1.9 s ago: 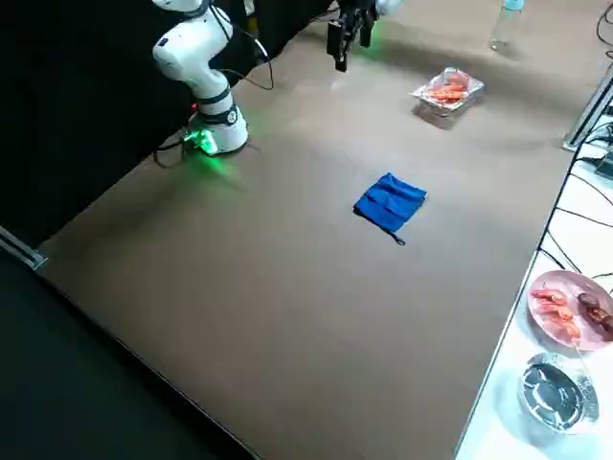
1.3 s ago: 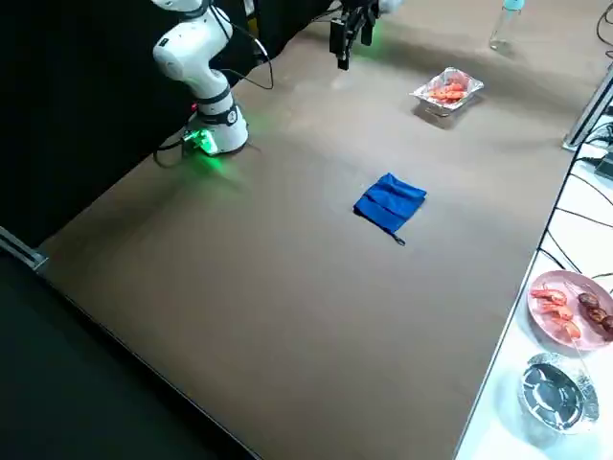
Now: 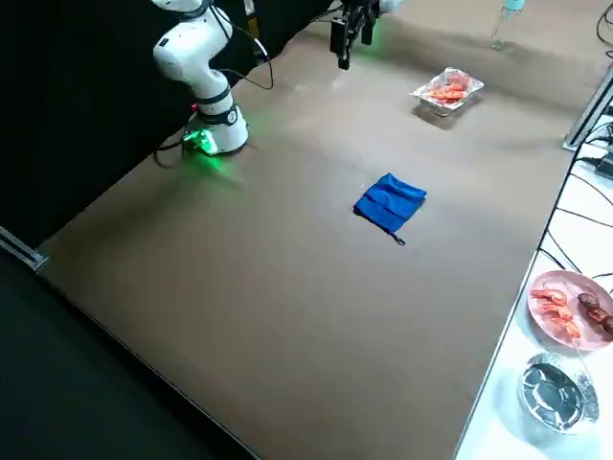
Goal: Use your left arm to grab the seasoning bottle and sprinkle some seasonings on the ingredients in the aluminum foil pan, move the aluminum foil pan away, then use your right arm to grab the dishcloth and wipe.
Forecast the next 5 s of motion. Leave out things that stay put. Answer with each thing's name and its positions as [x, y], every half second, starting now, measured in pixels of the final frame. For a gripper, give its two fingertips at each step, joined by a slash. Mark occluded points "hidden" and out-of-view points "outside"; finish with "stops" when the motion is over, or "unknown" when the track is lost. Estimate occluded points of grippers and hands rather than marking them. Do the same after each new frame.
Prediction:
robot's left gripper: outside outside outside outside [522, 6]/[500, 1] [516, 12]/[495, 6] [513, 13]/[493, 7] [511, 13]/[495, 9] stops

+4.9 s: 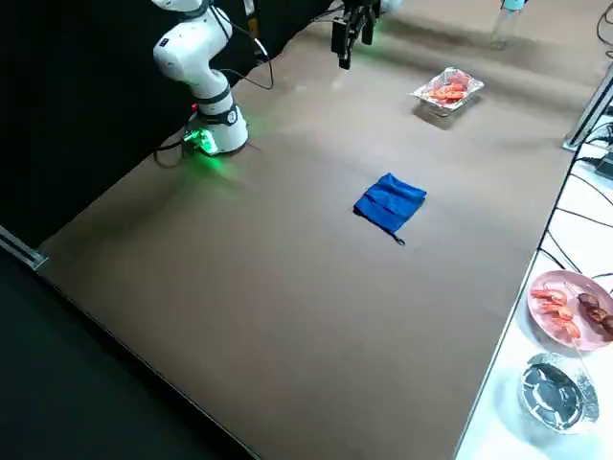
clear seasoning bottle with blue cap: [506, 23] [506, 23] [507, 22] [508, 21] [511, 15] [507, 11] [499, 8] [491, 5] [489, 15] [487, 24] [486, 33]
robot's left gripper: [507, 14]/[497, 11] [506, 14]/[499, 12] [505, 13]/[500, 12] [506, 13]/[501, 12] [510, 9]/[505, 8] outside outside outside outside [491, 11]/[486, 9] [494, 14]/[488, 13]

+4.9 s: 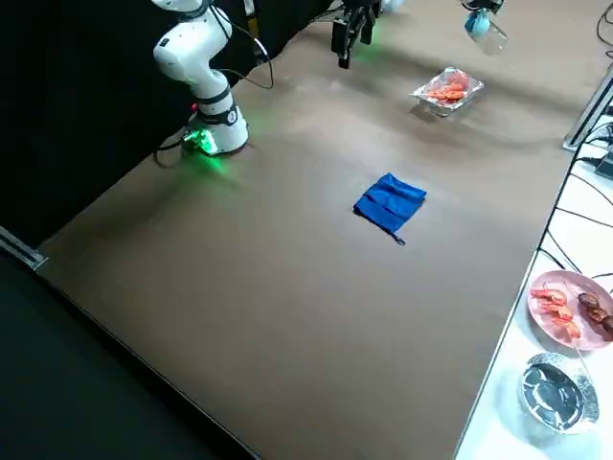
clear seasoning bottle with blue cap: [486, 33] [486, 35] [484, 35] [480, 34] hidden hidden hidden [508, 4] [504, 11] [499, 19] [495, 25]
robot's left gripper: [493, 14]/[487, 13] [497, 14]/[492, 13] [494, 17]/[489, 15] [486, 14]/[481, 12] outside outside outside outside [508, 13]/[503, 11] [501, 19]/[497, 16] [503, 22]/[494, 17]
robot's right gripper: [345, 66]/[365, 44] [345, 66]/[365, 44] [345, 66]/[365, 44] [345, 66]/[365, 44] [351, 66]/[369, 45] [367, 91]/[382, 69] [380, 124]/[394, 102] [389, 173]/[403, 152] [389, 196]/[404, 175] [393, 201]/[405, 184] [390, 202]/[400, 187]

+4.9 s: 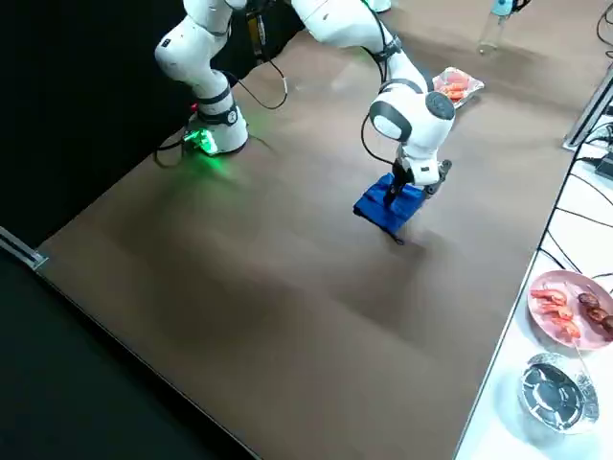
aluminum foil pan with shrimp: [447, 92] [447, 92] [447, 92] [447, 92] [447, 92] [447, 92] [447, 92] [447, 93] [443, 92] [432, 89] [407, 81]
blue dishcloth: [390, 204] [389, 202] [389, 201] [388, 201] [387, 202] [386, 204] [385, 206] [385, 206] [385, 206] [385, 205] [386, 192]
robot's left gripper: [502, 21]/[495, 17] [514, 19]/[495, 10] outside outside [488, 0]/outside [477, 21]/[479, 4] [464, 70]/[469, 55] [447, 85]/[454, 73] [442, 81]/[445, 76] [437, 77]/[438, 76] [416, 72]/[416, 71]
robot's right gripper: [390, 202]/[401, 186] [390, 202]/[398, 189] [393, 197]/[395, 192] [393, 196]/[394, 193] [389, 198]/[391, 196] [390, 200]/[391, 197] [389, 200]/[391, 197] [389, 200]/[391, 197] [389, 200]/[391, 198] [389, 200]/[390, 197] [387, 191]/[389, 188]

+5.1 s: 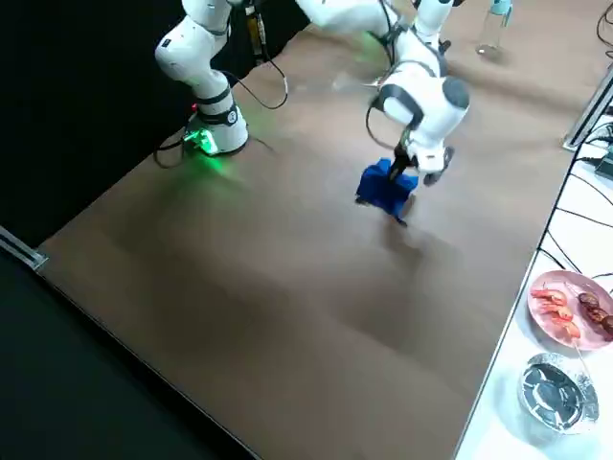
aluminum foil pan with shrimp: [400, 79] [384, 76] [373, 75] stops
blue dishcloth: [386, 189] [403, 132] [419, 102] [430, 109] [432, 105] [433, 101] [434, 99] [433, 103] [432, 104] [430, 109] [426, 124]
robot's left gripper: [407, 70]/[408, 69] [387, 63]/[388, 63] [384, 64]/[391, 57] [405, 42]/[417, 28] [463, 12]/outside outside outside outside outside outside outside
robot's right gripper: [391, 177]/[392, 175] [410, 112]/[412, 111] [421, 83]/[424, 82] [433, 100]/[435, 99] [437, 97]/[439, 96] [438, 89]/[440, 88] [431, 100]/[433, 99] [430, 111]/[432, 110] [436, 93]/[438, 92] [431, 106]/[433, 105] [430, 118]/[433, 117]

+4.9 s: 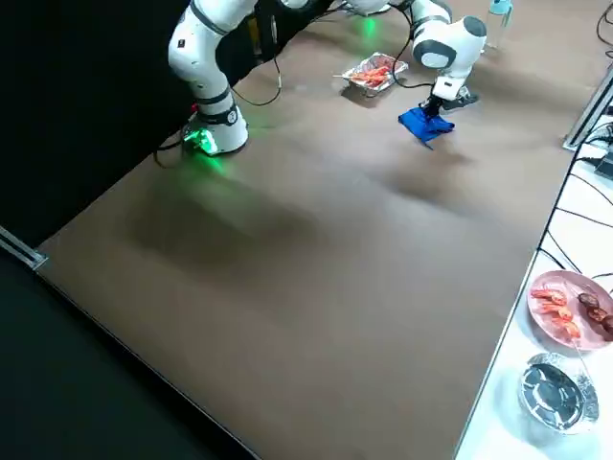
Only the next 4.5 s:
blue dishcloth: [425, 125] [429, 123] [424, 141] [417, 163] [407, 186] [397, 209] stops
robot's right gripper: [430, 118]/[433, 117] [434, 115]/[436, 114] [432, 111]/[434, 109] [410, 180]/[412, 178] [398, 205]/[399, 203] [399, 205]/[400, 202] [404, 202]/[412, 186] [423, 168]/[434, 146] [401, 86]/[415, 62] [395, 76]/[409, 52]

